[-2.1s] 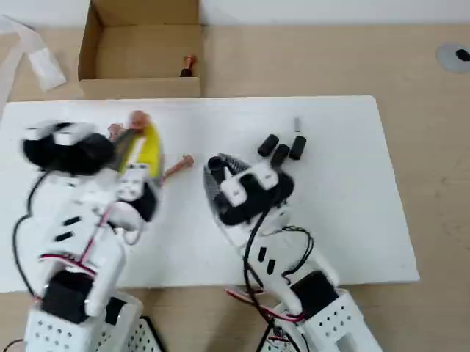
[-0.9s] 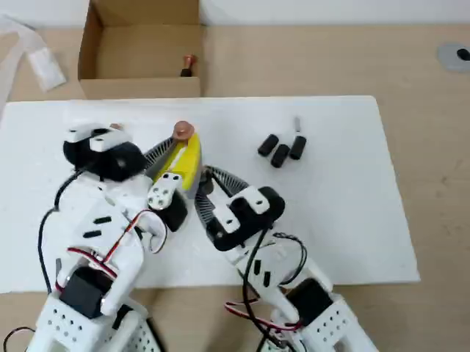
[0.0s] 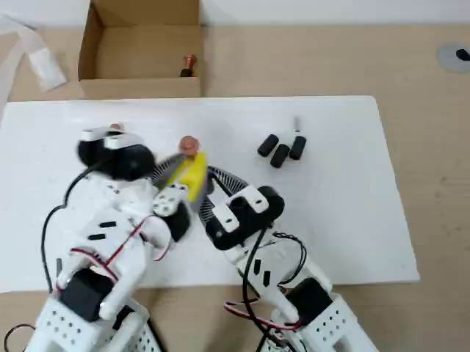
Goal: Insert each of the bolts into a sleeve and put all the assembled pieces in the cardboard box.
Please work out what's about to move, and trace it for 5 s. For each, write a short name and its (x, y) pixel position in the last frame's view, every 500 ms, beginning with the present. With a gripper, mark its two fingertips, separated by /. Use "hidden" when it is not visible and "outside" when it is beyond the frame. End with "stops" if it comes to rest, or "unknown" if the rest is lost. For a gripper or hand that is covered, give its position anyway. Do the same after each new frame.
copper bolt: (189, 150) (212, 169) (217, 136) hidden hidden hidden (181, 65) stops
copper bolt: (110, 146) (110, 146) (110, 146) (110, 146) (110, 146) (110, 146) (110, 146) (110, 146) (109, 144) (104, 131) (100, 128)
black sleeve: (206, 184) (217, 180) (218, 146) hidden hidden hidden (187, 74) stops
assembled bolt and sleeve: (187, 67) (187, 67) (187, 67) hidden hidden hidden (174, 68) stops
left gripper: (182, 154)/(201, 153) (156, 155)/(191, 158) (105, 143)/(123, 142) (96, 140)/(119, 138) (98, 145)/(126, 144) (87, 141)/(117, 142) (82, 135)/(112, 133) (90, 132)/(119, 131) (97, 128)/(123, 127) (95, 117)/(114, 117) (95, 115)/(108, 115)
right gripper: (198, 180)/(210, 168) (206, 174)/(220, 163) (210, 140)/(224, 132) (184, 67)/(197, 62) (178, 56)/(191, 51) (173, 66)/(195, 59) (200, 48)/(224, 43) (202, 50)/(226, 44) (205, 52)/(229, 47) (209, 57)/(235, 53) (217, 68)/(244, 66)

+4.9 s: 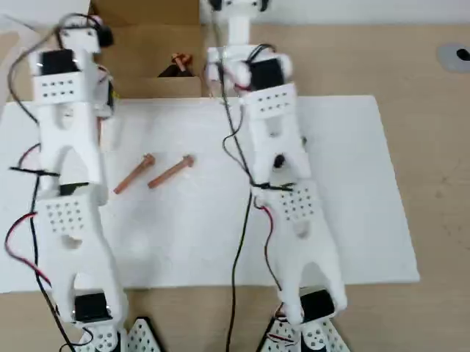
copper bolt: (99, 122) (105, 154) (108, 173) (108, 175) (108, 175) (108, 175) (108, 175) (106, 172) (77, 143) (81, 136) (87, 128)
black sleeve: hidden hidden (268, 145) hidden (267, 145) (263, 143) (253, 137) (249, 133) hidden hidden hidden
left gripper: (94, 109)/(107, 109) (99, 139)/(113, 139) (101, 162)/(117, 162) (101, 166)/(117, 168) (101, 167)/(117, 169) (101, 167)/(117, 169) (101, 166)/(117, 167) (99, 160)/(115, 161) (70, 136)/(86, 132) (72, 131)/(90, 125) (77, 126)/(96, 118)
right gripper: (213, 62)/(239, 59) (235, 94)/(263, 95) (247, 121)/(276, 126) (249, 133)/(277, 140) (254, 138)/(278, 148) (255, 137)/(272, 148) (248, 131)/(261, 142) (245, 127)/(258, 138) (209, 82)/(223, 82) (213, 150)/(228, 145) (204, 165)/(218, 157)

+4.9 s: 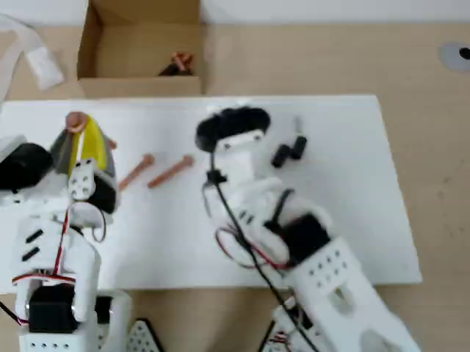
copper bolt: (79, 128) (120, 131) (141, 146) (162, 161) (167, 161) (173, 160) (179, 163) (181, 166) (171, 156) (183, 165) (184, 169)
black sleeve: hidden (197, 176) (193, 186) (189, 195) (191, 193) (192, 191) stops
left gripper: (69, 125)/(87, 117) (111, 128)/(131, 121) (128, 138)/(147, 133) (145, 148)/(164, 146) (150, 147)/(169, 146) (156, 146)/(175, 145) (162, 148)/(181, 147) (167, 152)/(186, 153) (156, 144)/(175, 143) (169, 153)/(188, 154) (173, 161)/(192, 161)
right gripper: (207, 161)/(221, 154) (190, 180)/(205, 171) (186, 189)/(200, 179) (181, 198)/(196, 187) (183, 197)/(198, 185) (184, 196)/(199, 184) (186, 196)/(200, 183) stops

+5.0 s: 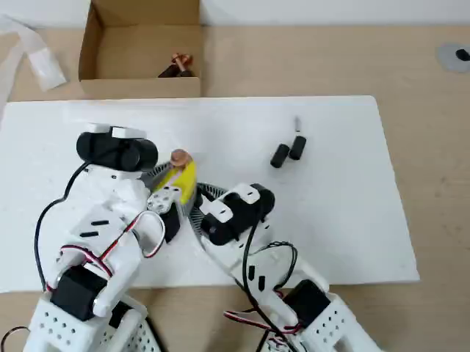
copper bolt: (184, 169) (211, 149) (238, 130) (205, 67) (186, 29) hidden (194, 61) stops
black sleeve: (195, 193) (217, 165) (239, 138) hidden hidden hidden (193, 64) stops
left gripper: (173, 161)/(192, 161) (150, 159)/(170, 159) (126, 157)/(147, 158) (106, 154)/(129, 154) (94, 153)/(117, 152) (95, 153)/(121, 152) (109, 173)/(139, 172) (120, 166)/(147, 169) (127, 158)/(145, 166) (133, 161)/(148, 169) (132, 161)/(144, 168)
right gripper: (188, 197)/(202, 184) (209, 167)/(225, 156) (229, 137)/(248, 128) (200, 79)/(216, 72) (182, 51)/(196, 46) (180, 60)/(200, 55) (196, 48)/(220, 43) (217, 19)/(255, 15) (220, 13)/(263, 9) (220, 13)/(263, 9) (225, 18)/(266, 14)

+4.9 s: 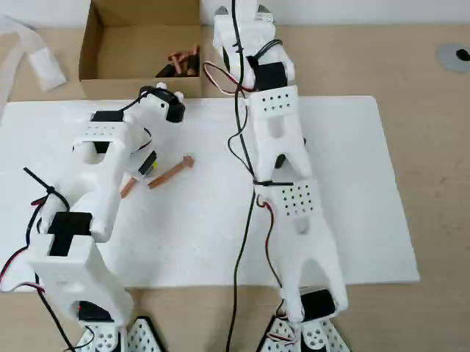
copper bolt: (138, 177) (109, 163) (110, 174) (112, 176) (112, 176) (112, 176) (112, 176) (112, 176) (112, 176) (109, 167) (104, 153)
black sleeve: (280, 155) hidden (280, 155) (280, 156) (280, 157) (279, 158) (279, 159) (279, 159) (276, 161) (258, 167) (230, 173)
left gripper: (138, 164)/(151, 171) (108, 150)/(120, 155) (109, 163)/(123, 166) (109, 170)/(123, 174) (109, 170)/(123, 174) (109, 170)/(123, 174) (109, 170)/(123, 174) (109, 170)/(123, 174) (109, 170)/(123, 174) (105, 163)/(120, 164) (98, 151)/(115, 149)
right gripper: (220, 13)/(263, 9) (246, 37)/(278, 34) (284, 68)/(315, 70) (281, 118)/(310, 122) (271, 148)/(300, 153) (270, 150)/(296, 157) (269, 153)/(292, 160) (271, 152)/(291, 161) (270, 153)/(284, 166) (252, 160)/(265, 169) (225, 170)/(238, 172)

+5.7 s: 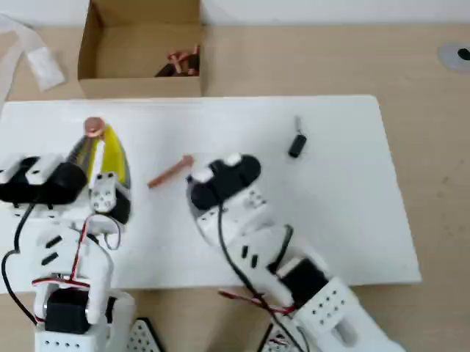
copper bolt: (96, 133) (124, 139) (152, 146) (167, 150) (175, 151) (179, 151) (178, 149) (180, 150) (188, 157) (191, 166) (226, 122)
black sleeve: (192, 182) (192, 179) (192, 176) (192, 175) (193, 176) (193, 176) (193, 176) (193, 177) (192, 176) (194, 177) (227, 132)
left gripper: (88, 133)/(107, 127) (112, 137)/(132, 131) (136, 140)/(157, 136) (149, 142)/(171, 139) (158, 142)/(180, 141) (164, 144)/(184, 142) (164, 140)/(184, 139) (165, 142)/(184, 139) (178, 153)/(195, 153) (162, 158)/(193, 163) (112, 155)/(134, 154)
right gripper: (187, 185)/(201, 175) (185, 182)/(200, 172) (184, 180)/(199, 168) (183, 179)/(199, 166) (185, 180)/(200, 166) (187, 180)/(200, 166) (187, 180)/(200, 166) (188, 181)/(200, 167) (188, 181)/(201, 167) (189, 182)/(201, 167) (217, 132)/(236, 122)

